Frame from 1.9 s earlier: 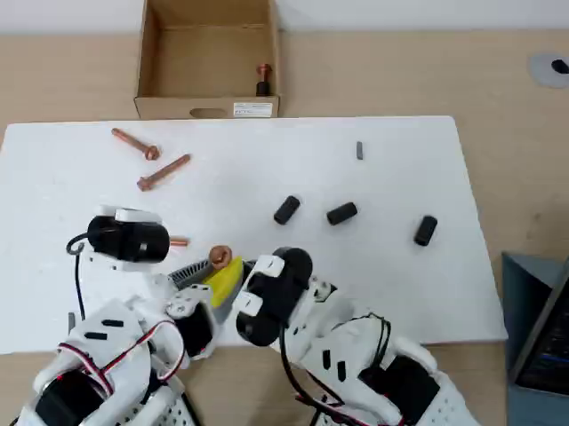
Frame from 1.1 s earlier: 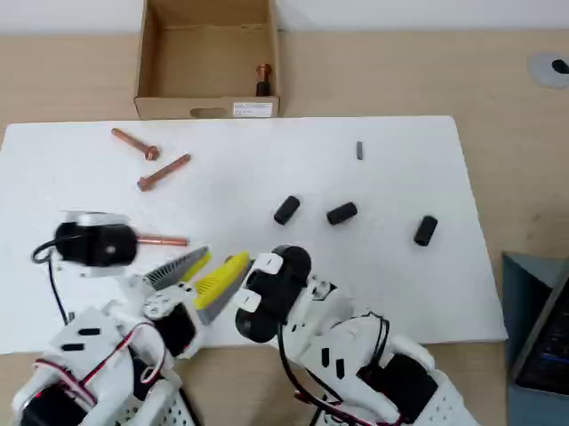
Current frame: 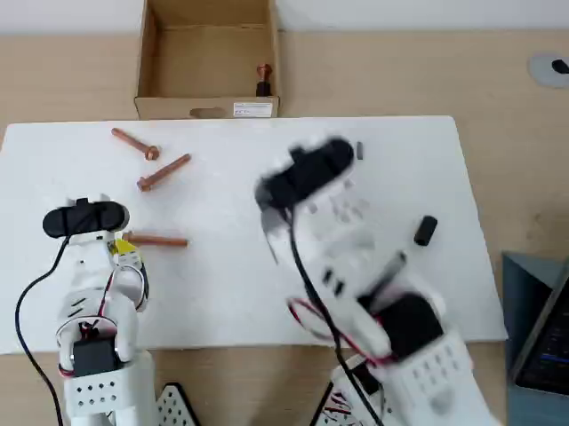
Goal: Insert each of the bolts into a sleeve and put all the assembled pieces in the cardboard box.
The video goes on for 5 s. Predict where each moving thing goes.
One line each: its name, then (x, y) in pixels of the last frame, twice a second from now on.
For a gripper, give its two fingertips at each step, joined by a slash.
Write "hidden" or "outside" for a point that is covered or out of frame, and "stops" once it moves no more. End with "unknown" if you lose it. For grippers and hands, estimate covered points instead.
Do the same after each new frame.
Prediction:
black sleeve: hidden hidden (234, 46) hidden hidden hidden hidden hidden (228, 111) stops
right gripper: (269, 195)/(285, 186) (242, 104)/(258, 96) (223, 58)/(237, 49) (219, 70)/(233, 61) (222, 83)/(237, 73) (230, 95)/(249, 81) (247, 99)/(269, 84) (283, 124)/(309, 114) (303, 154)/(332, 149) (300, 191)/(330, 192) (285, 204)/(315, 209)

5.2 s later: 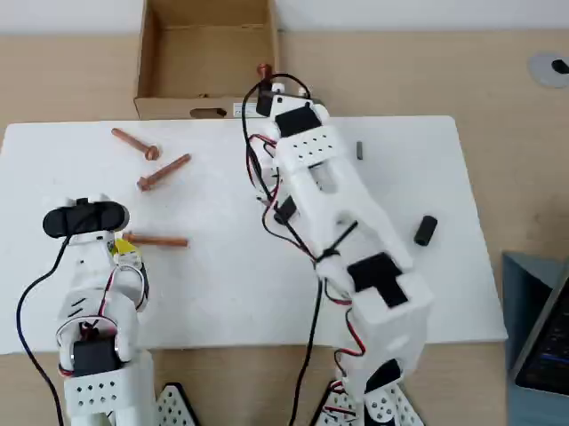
black sleeve: (286, 209) (284, 209) (283, 209) (276, 169) hidden hidden (380, 221) (381, 235) (382, 243) stops
left gripper: (108, 236)/(117, 239) (108, 236)/(117, 239) (108, 236)/(117, 239) (108, 236)/(117, 239) (108, 237)/(117, 240) (106, 233)/(115, 236) (101, 240)/(110, 242) (97, 237)/(108, 235) (105, 237)/(120, 231) (131, 252)/(145, 240) (139, 247)/(156, 230)
right gripper: (276, 202)/(305, 209) (270, 204)/(300, 213) (273, 206)/(292, 212) (267, 165)/(285, 171) (292, 142)/(311, 145) (348, 163)/(366, 167) (368, 211)/(389, 214) (368, 235)/(391, 237) (370, 243)/(393, 246) stops

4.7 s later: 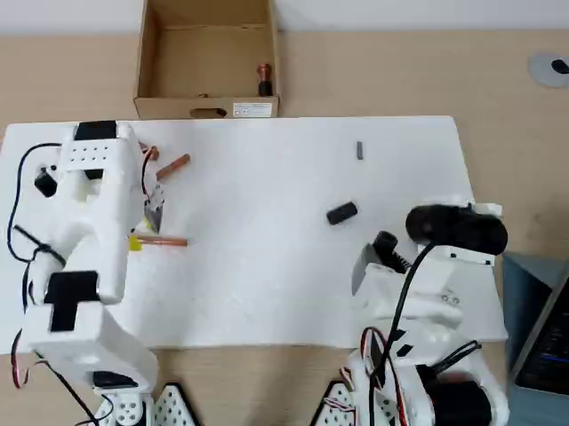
black sleeve: (384, 244) (384, 244) (384, 244) (384, 244) (384, 244) (383, 244) (381, 245) (348, 243) hidden hidden hidden
copper bolt: (155, 240) (155, 240) (155, 240) (153, 244) (148, 247) (135, 241) (117, 241) (146, 246) (178, 227) (214, 223) (229, 227)
left gripper: (138, 249)/(155, 233) (140, 245)/(157, 228) (136, 250)/(152, 233) (135, 253)/(148, 239) (132, 247)/(141, 239) (120, 237)/(132, 231) (107, 232)/(121, 228) (133, 235)/(148, 230) (161, 218)/(177, 212) (195, 215)/(212, 208) (209, 216)/(227, 209)
right gripper: (373, 244)/(395, 247) (373, 244)/(395, 247) (373, 244)/(395, 247) (373, 244)/(395, 247) (373, 244)/(395, 247) (371, 245)/(394, 247) (368, 247)/(391, 247) (336, 245)/(359, 241) (297, 256)/(316, 247) (271, 280)/(288, 268) (265, 286)/(281, 273)

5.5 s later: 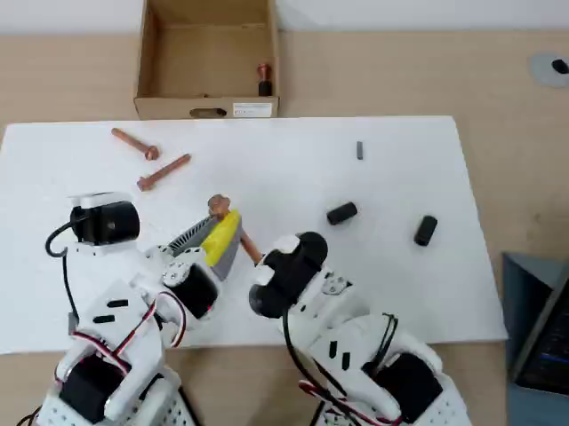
black sleeve: hidden hidden hidden hidden hidden hidden (292, 165) (257, 80) hidden hidden hidden
copper bolt: (237, 231) (243, 236) (261, 263) (263, 270) (269, 275) hidden hidden (257, 75) hidden hidden hidden
left gripper: (219, 216)/(236, 210) (226, 220)/(243, 215) (245, 250)/(262, 247) (248, 253)/(266, 252) (212, 229)/(240, 228) (152, 222)/(164, 222) (136, 232)/(144, 233) stops
right gripper: (263, 286)/(279, 273) (263, 286)/(279, 273) (263, 286)/(279, 273) (263, 286)/(279, 273) (263, 286)/(279, 273) (286, 262)/(303, 251) (283, 188)/(302, 178) (248, 85)/(265, 75) (227, 85)/(241, 75) (225, 92)/(239, 81) (223, 98)/(237, 87)

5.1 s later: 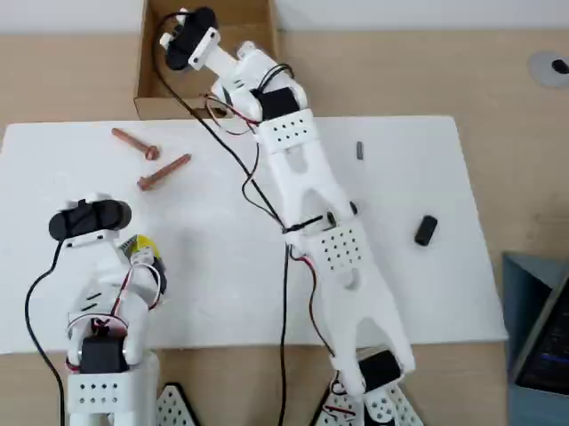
right gripper: (222, 99)/(236, 89) (260, 94)/(277, 82) (297, 88)/(317, 75) (334, 83)/(357, 68) (404, 129)/(433, 126) (414, 195)/(444, 199) (409, 223)/(440, 230) (413, 228)/(445, 237) (410, 229)/(442, 239) (408, 228)/(439, 239) (410, 226)/(436, 237)

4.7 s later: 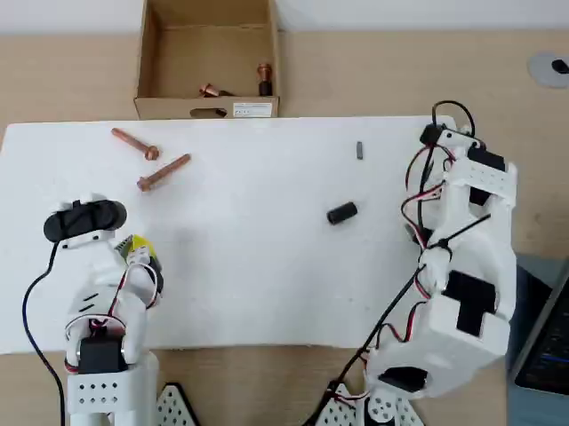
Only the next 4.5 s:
black sleeve: (425, 232) (424, 230) (424, 209) hidden hidden hidden (412, 236) (409, 233) (407, 228) (407, 228)
left gripper: (130, 235)/(138, 236) (130, 235)/(138, 236) (132, 235)/(140, 235) (133, 234)/(141, 235) (130, 214)/(138, 220) (125, 181)/(132, 195) (120, 147)/(125, 170) (130, 139)/(129, 162) (135, 134)/(127, 157) (144, 134)/(139, 157)
right gripper: (408, 227)/(438, 239) (411, 226)/(434, 236) (413, 205)/(434, 213) (409, 215)/(429, 221) (406, 228)/(427, 233) (404, 232)/(425, 237) (401, 235)/(422, 240) (398, 232)/(420, 237) (397, 227)/(418, 232) (397, 227)/(418, 232)

